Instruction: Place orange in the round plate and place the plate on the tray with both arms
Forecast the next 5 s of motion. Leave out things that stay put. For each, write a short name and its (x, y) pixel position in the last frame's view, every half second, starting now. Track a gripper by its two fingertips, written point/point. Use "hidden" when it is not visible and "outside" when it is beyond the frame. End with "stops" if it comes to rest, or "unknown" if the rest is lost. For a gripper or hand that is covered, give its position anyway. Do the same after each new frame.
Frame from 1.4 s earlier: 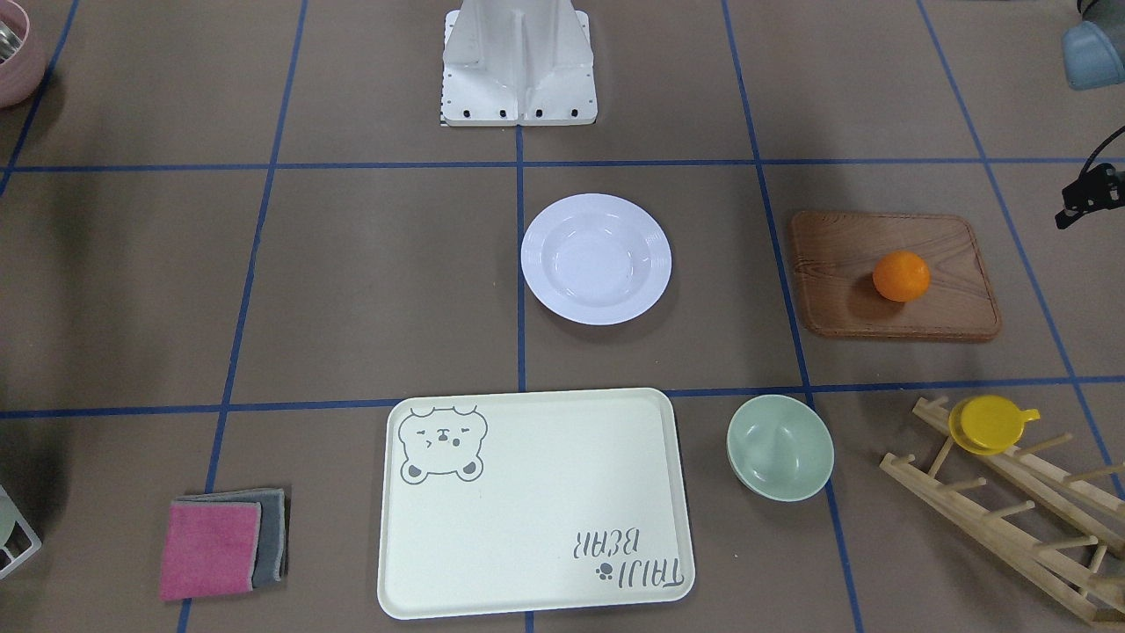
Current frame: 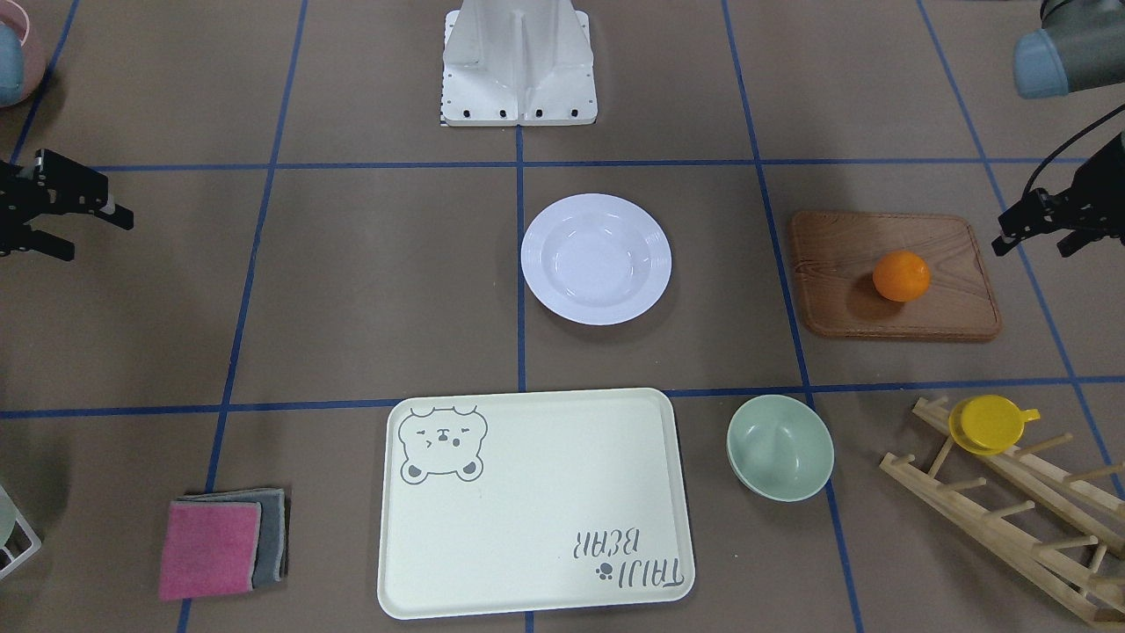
orange: (900, 276) (900, 276) (900, 276) (900, 276) (900, 276) (899, 276) (894, 275) (884, 273) (791, 254) (689, 233) (635, 239)
robot's left gripper: (1059, 252)/(998, 250) (999, 257)/(941, 256) (994, 261)/(936, 261) (976, 264)/(919, 265) (955, 275)/(898, 278) (942, 277)/(886, 280) (924, 284)/(874, 287) (899, 281)/(856, 283) (806, 260)/(758, 267) (693, 234)/(643, 243) (670, 221)/(610, 233)
robot's right gripper: (134, 223)/(76, 254) (234, 221)/(179, 255) (320, 250)/(273, 283) (409, 219)/(370, 251) (433, 210)/(394, 243) (442, 208)/(403, 240) (446, 207)/(407, 239) (474, 201)/(436, 232) (510, 207)/(473, 237) (525, 227)/(487, 257) (539, 229)/(502, 257)

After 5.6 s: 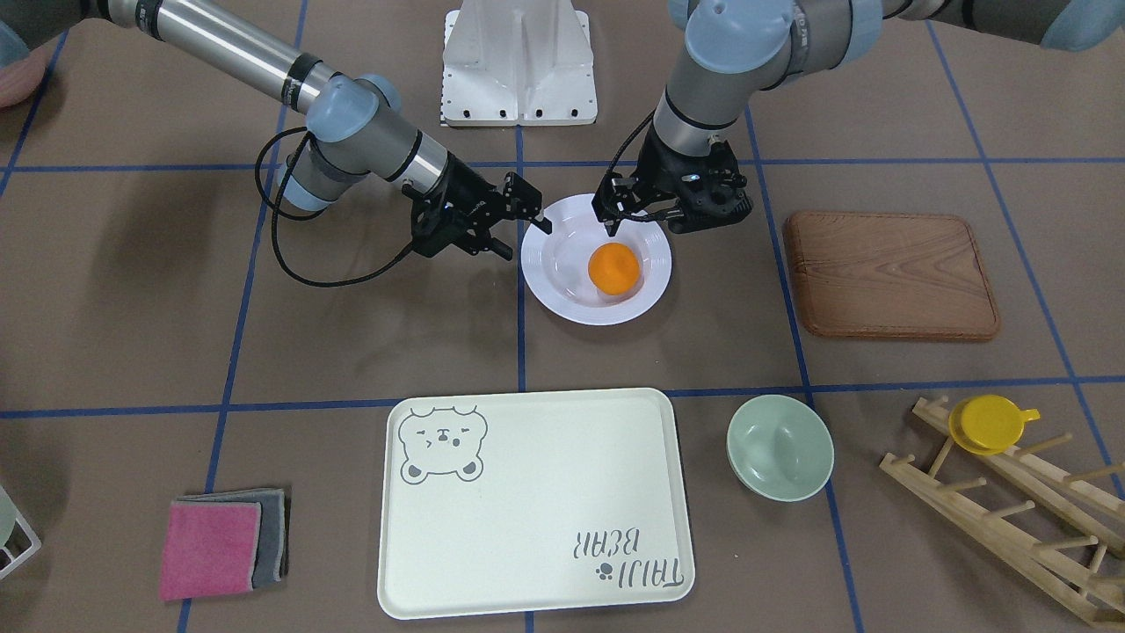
orange: (613, 269) (604, 273) (636, 273) (644, 269) (652, 265) (660, 262) (664, 264) (669, 265) (659, 322) (596, 420) (539, 489)
white round plate: (596, 258) (604, 258) (622, 257) (627, 256) (631, 254) (635, 253) (639, 252) (643, 252) (630, 305) (571, 397) (518, 462)
robot's left gripper: (675, 218)/(614, 229) (691, 220)/(629, 230) (712, 224)/(650, 233) (717, 224)/(655, 233) (719, 224)/(656, 232) (727, 225)/(664, 232) (729, 224)/(666, 231) (733, 223)/(669, 230) (781, 231)/(715, 234) (890, 249)/(818, 246) (954, 258)/(878, 253)
robot's right gripper: (549, 231)/(513, 257) (563, 231)/(530, 254) (565, 235)/(555, 243) (574, 230)/(569, 234) (579, 224)/(575, 227) (575, 229)/(574, 230) (579, 226)/(577, 227) (583, 220)/(581, 222) (572, 252)/(571, 253) (519, 336)/(517, 337) (471, 393)/(470, 393)

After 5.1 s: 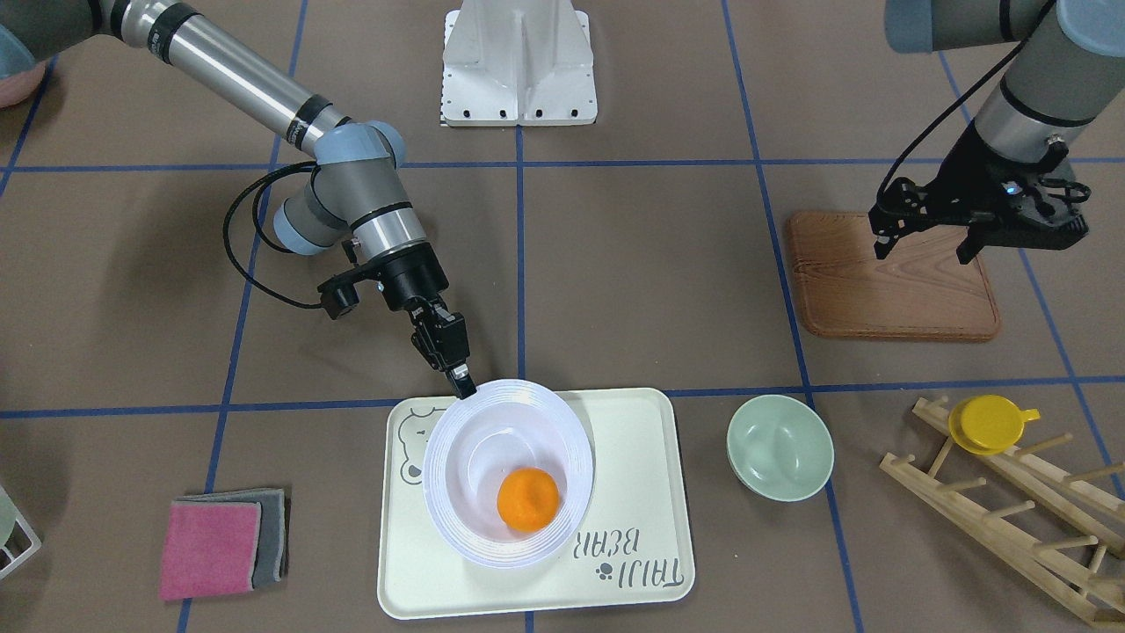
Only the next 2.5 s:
orange: (527, 499) (524, 504) (514, 502) (500, 495) (495, 491) (492, 487)
robot's left gripper: (957, 258)/(881, 253) (961, 259)/(885, 254) (965, 258)/(889, 254) (972, 258)/(895, 253) (1030, 245)/(953, 234) (1123, 214)/(1046, 201)
robot's right gripper: (470, 397)/(469, 398) (482, 397)/(481, 397) (491, 390)/(460, 394) (439, 374)/(386, 380) (275, 366)/(200, 378) (31, 351)/outside

